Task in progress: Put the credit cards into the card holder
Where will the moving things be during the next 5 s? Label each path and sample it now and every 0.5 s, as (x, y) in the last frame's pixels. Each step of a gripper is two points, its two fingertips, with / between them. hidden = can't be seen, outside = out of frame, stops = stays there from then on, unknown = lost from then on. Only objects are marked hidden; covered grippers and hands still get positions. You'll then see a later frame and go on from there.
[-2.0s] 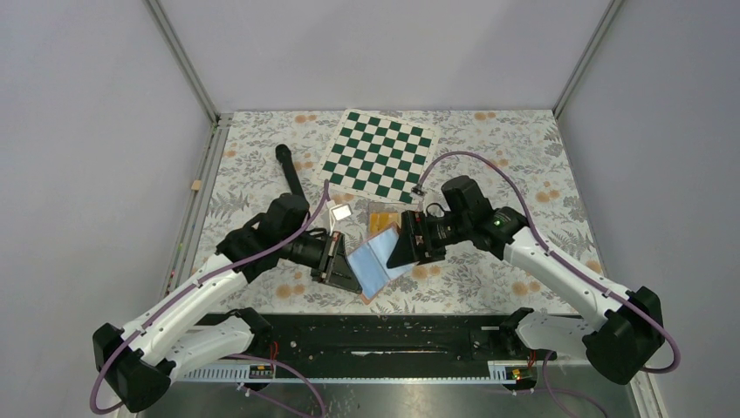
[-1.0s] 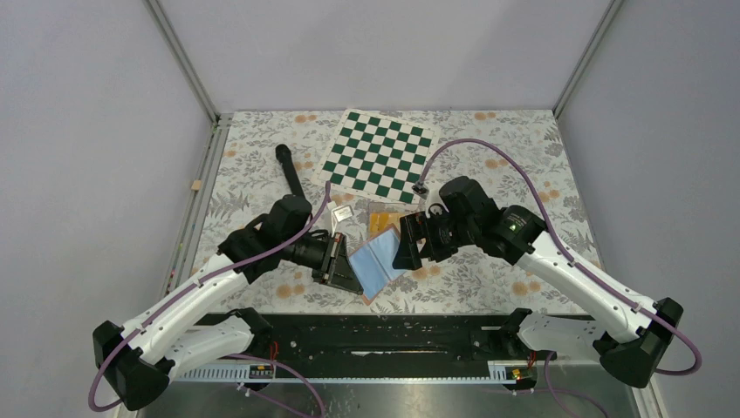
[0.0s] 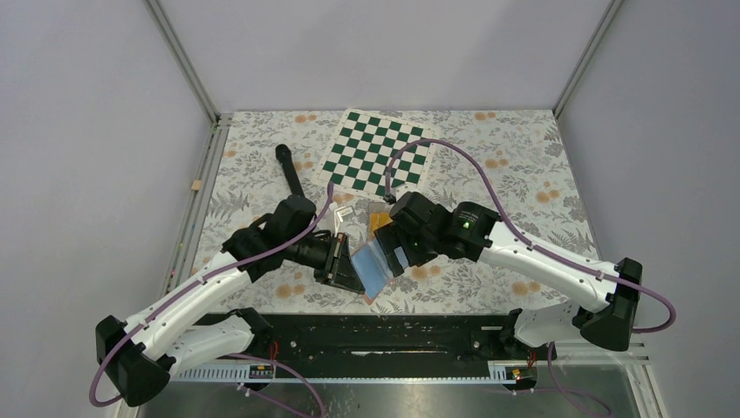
brown card holder with blue sleeves: (378, 267) (377, 267) (375, 270) (380, 275) (386, 281) (392, 286) (401, 286) (409, 286) stops
clear plastic box of cards: (404, 224) (404, 224) (404, 224) (404, 224) (404, 224) (404, 224) (404, 224) (403, 224) (396, 226) (388, 229) (381, 231)
yellow credit card: hidden hidden hidden hidden hidden (420, 227) (420, 227) (420, 227) (412, 230) (404, 233) (396, 235)
robot's left gripper: (364, 290)/(365, 290) (365, 291)/(366, 291) (365, 295)/(366, 295) (365, 296)/(366, 296) (357, 299)/(363, 300) (336, 280)/(361, 280) (342, 277)/(367, 276) (342, 277)/(367, 277) (344, 275)/(369, 275) (339, 276)/(364, 276) (336, 270)/(360, 268)
robot's right gripper: (391, 265)/(423, 249) (397, 264)/(427, 254) (388, 273)/(411, 267) (389, 270)/(396, 268) (396, 272)/(396, 272) (407, 286)/(407, 286) (413, 285)/(427, 292) (424, 277)/(452, 284) (439, 226)/(464, 230) (433, 220)/(447, 221) (414, 238)/(418, 238)

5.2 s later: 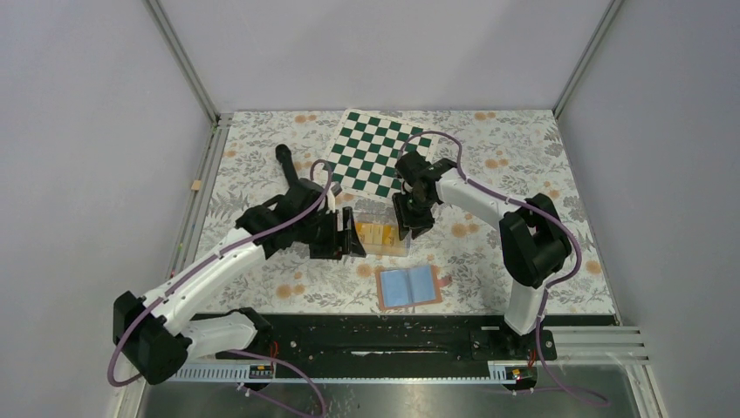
robot's left gripper: (342, 256)/(364, 253) (374, 232)/(386, 229) (379, 236)/(389, 233) (390, 240)/(400, 238) (399, 240)/(400, 239) (390, 238)/(398, 236) (390, 240)/(399, 238) (395, 240)/(396, 240) (398, 234)/(399, 234) (399, 236)/(403, 236) (390, 240)/(400, 239)

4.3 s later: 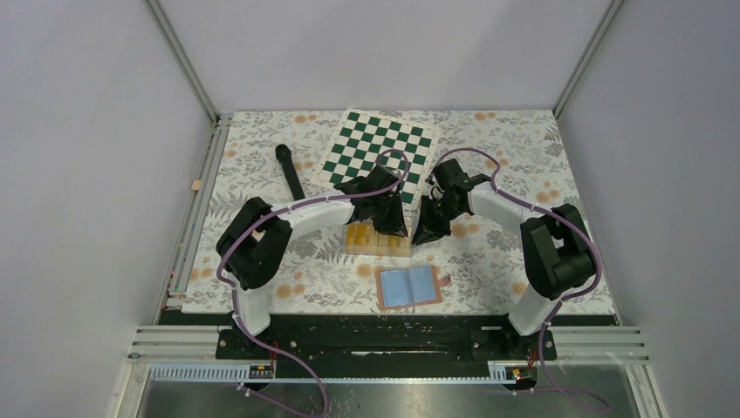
robot's left gripper: (404, 233)/(406, 233) (388, 239)/(398, 238) (395, 241)/(399, 241) (396, 241)/(397, 241) (397, 238)/(406, 237) (394, 244)/(400, 243) (396, 244)/(397, 244) (397, 242)/(398, 242) (402, 239)/(404, 239) stops

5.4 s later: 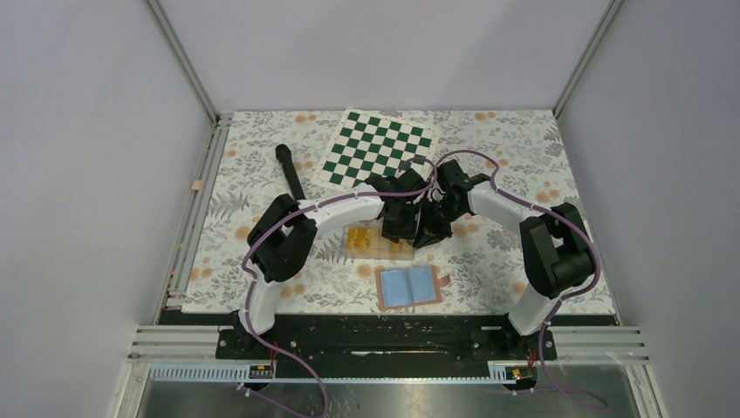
yellow credit card: (399, 244) (399, 244) (399, 244) (399, 244) (399, 244) (399, 244) (399, 244) (399, 243) (400, 243) (401, 230) (384, 212)
robot's left gripper: (398, 241)/(410, 243) (392, 246)/(400, 246) (395, 246)/(396, 246) (401, 241)/(403, 241) (391, 246)/(398, 246) (395, 247)/(396, 247) (396, 245)/(396, 245) (402, 242)/(403, 241) (408, 246)/(410, 246) (406, 244)/(407, 244) (383, 205)/(384, 205)
robot's right gripper: (415, 246)/(416, 246) (414, 246)/(415, 247) (415, 247)/(416, 247) (414, 247)/(415, 247) (414, 247)/(415, 247) (415, 248)/(416, 248) (415, 248)/(416, 248) (415, 248)/(416, 248) (415, 248)/(416, 248) (411, 246)/(420, 248) (407, 223)/(431, 225)

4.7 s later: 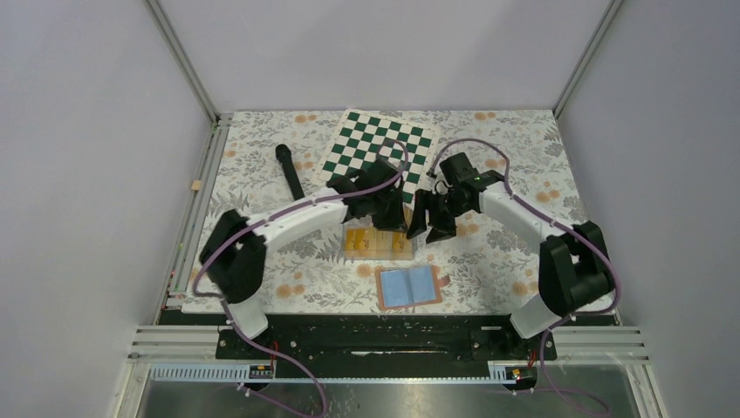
yellow credit card: (401, 224) (375, 206) (386, 220) (390, 222) (405, 233) (429, 252) (421, 275) (413, 272) (413, 274) stops
robot's left gripper: (406, 228)/(406, 228) (375, 213)/(375, 213) (385, 229)/(386, 229) (386, 228)/(387, 228) (348, 244)/(368, 238) (344, 271)/(367, 268) (352, 292)/(369, 287) (363, 292)/(374, 287) (366, 296)/(374, 292) (369, 296)/(376, 293) (372, 296)/(376, 294)
robot's right gripper: (408, 237)/(426, 241) (406, 224)/(427, 224) (397, 226)/(406, 230) (390, 218)/(390, 218) (404, 229)/(404, 229) (438, 251)/(438, 251) (425, 280)/(425, 280) (414, 269)/(414, 269) (417, 269)/(417, 269) (418, 272)/(418, 272) (416, 279)/(416, 279)

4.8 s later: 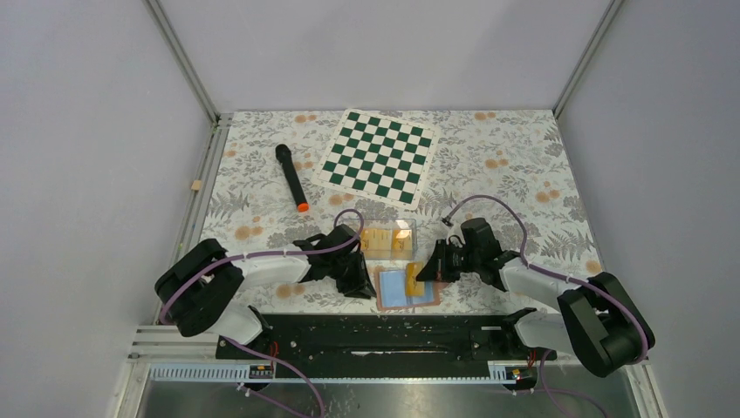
yellow credit card: (415, 279) (411, 278) (412, 282) (411, 279) (415, 288) (412, 292) (411, 293) (410, 292) (396, 293) (409, 299) (406, 298)
robot's left gripper: (371, 296)/(376, 294) (374, 296)/(376, 295) (374, 296)/(375, 296) (374, 297)/(375, 296) (377, 297)/(377, 297) (380, 298)/(380, 298) (380, 299)/(381, 298) (381, 299)/(382, 298) (380, 300)/(381, 300) (372, 289)/(381, 288) (371, 281)/(385, 281)
robot's right gripper: (417, 278)/(417, 278) (413, 278)/(413, 278) (415, 282)/(415, 282) (414, 275)/(414, 275) (416, 285)/(416, 285) (414, 291)/(414, 291) (410, 290)/(415, 292) (406, 292)/(417, 295) (392, 295)/(402, 296) (399, 298)/(420, 299) (406, 301)/(416, 301)

